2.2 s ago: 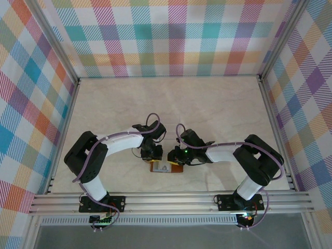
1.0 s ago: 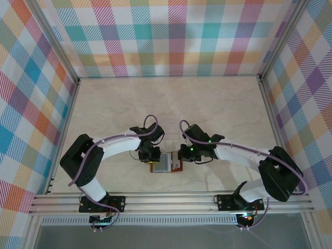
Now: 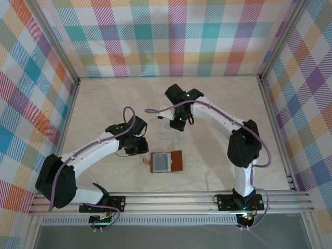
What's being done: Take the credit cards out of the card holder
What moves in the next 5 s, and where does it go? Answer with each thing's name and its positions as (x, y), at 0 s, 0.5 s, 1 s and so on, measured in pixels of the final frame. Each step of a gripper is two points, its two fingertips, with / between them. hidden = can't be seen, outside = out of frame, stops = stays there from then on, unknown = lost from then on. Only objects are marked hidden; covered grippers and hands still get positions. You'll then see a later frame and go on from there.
white credit card: (171, 126) (171, 129) (171, 131) (171, 132) (171, 133) (171, 133) (171, 133) hidden hidden hidden hidden
robot's left gripper: (143, 149)/(147, 149) (141, 151)/(145, 150) (141, 152)/(145, 151) (141, 153)/(145, 152) (141, 153)/(145, 152) (148, 152)/(151, 151) (151, 154)/(153, 154) (150, 160)/(151, 160) stops
robot's right gripper: (177, 123)/(177, 122) (174, 122)/(174, 121) (174, 129)/(174, 129) (173, 127)/(173, 123) (173, 123)/(173, 117) (172, 122)/(176, 116) (170, 134)/(175, 133) (162, 152)/(164, 152) (157, 158)/(158, 158) (158, 157)/(164, 157) (164, 157)/(173, 156)

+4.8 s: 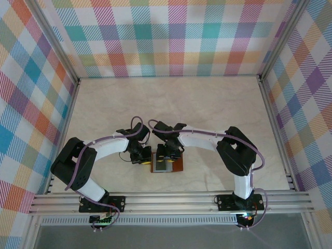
robot's left gripper: (150, 160)/(151, 160) (150, 160)/(151, 160) (150, 160)/(151, 160) (153, 156)/(154, 156) (160, 157)/(160, 157) stops
robot's right gripper: (161, 157)/(169, 157) (168, 157)/(178, 156) (174, 158)/(185, 156) (173, 156)/(184, 154) (166, 155)/(169, 155) (165, 156)/(167, 156) (165, 156)/(168, 156) (164, 156)/(167, 156) (164, 156)/(168, 157) (165, 155)/(170, 156) (169, 155)/(173, 155)

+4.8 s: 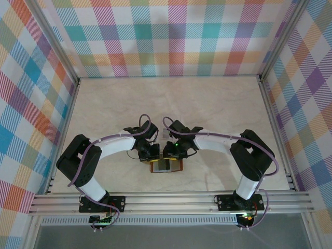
black credit card: (164, 162) (164, 162) (163, 162) (163, 162) (165, 162) (168, 161) (170, 161) (174, 155) (175, 145) (174, 129) (173, 121)
robot's left gripper: (159, 158)/(160, 158) (159, 158)/(160, 158) (159, 159)/(160, 158) (159, 159)/(160, 158) (159, 159)/(160, 158) (159, 158)/(160, 158) (159, 158)/(160, 158) (159, 159)/(160, 158) (158, 158)/(160, 158) (154, 154)/(156, 153) (146, 154)/(148, 153)
robot's right gripper: (167, 154)/(172, 154) (168, 156)/(172, 156) (167, 156)/(170, 157) (168, 157)/(169, 157) (173, 155)/(173, 155) (180, 155)/(180, 155) (172, 153)/(174, 153) (176, 153)/(176, 153) (178, 137)/(179, 137) (178, 123)/(178, 123) (173, 116)/(173, 115)

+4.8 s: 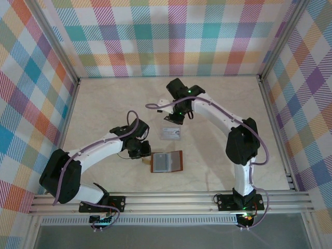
black credit card: (173, 120) (172, 122) (172, 124) stops
robot's right gripper: (175, 116)/(175, 115) (172, 119)/(172, 118) (172, 117)/(172, 113) (173, 119)/(174, 112) (173, 124)/(174, 115) (175, 124)/(176, 116) (175, 118)/(177, 109) (174, 113)/(176, 103) (173, 115)/(175, 106) (173, 117)/(176, 108) (167, 129)/(174, 124)

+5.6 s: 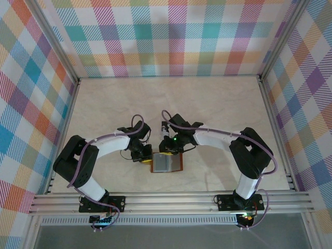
robot's left gripper: (151, 158)/(152, 158) (151, 159)/(152, 159) (151, 159)/(152, 159) (151, 159)/(152, 159) (151, 159)/(152, 159) (151, 159)/(152, 159) (152, 156)/(153, 156) (159, 158)/(159, 158) stops
robot's right gripper: (161, 150)/(165, 150) (156, 157)/(158, 157) (158, 158)/(162, 158) (162, 157)/(170, 156) (169, 157)/(179, 156) (174, 159)/(184, 157) (173, 156)/(183, 154) (169, 155)/(171, 155) (165, 154)/(167, 154) (165, 156)/(170, 156) (165, 154)/(171, 154)

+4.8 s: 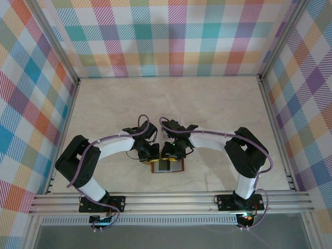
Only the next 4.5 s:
black credit card: (164, 162) (164, 162) (164, 162) (164, 162) (164, 162) (164, 162) (166, 162) (168, 161) (171, 160) (174, 155)
robot's right gripper: (165, 155)/(171, 156) (169, 156)/(175, 157) (168, 156)/(173, 157) (168, 156)/(172, 157) (167, 157)/(172, 157) (168, 158)/(173, 158) (168, 158)/(171, 158) (168, 156)/(169, 157) (174, 154)/(175, 154) (178, 149)/(179, 149)

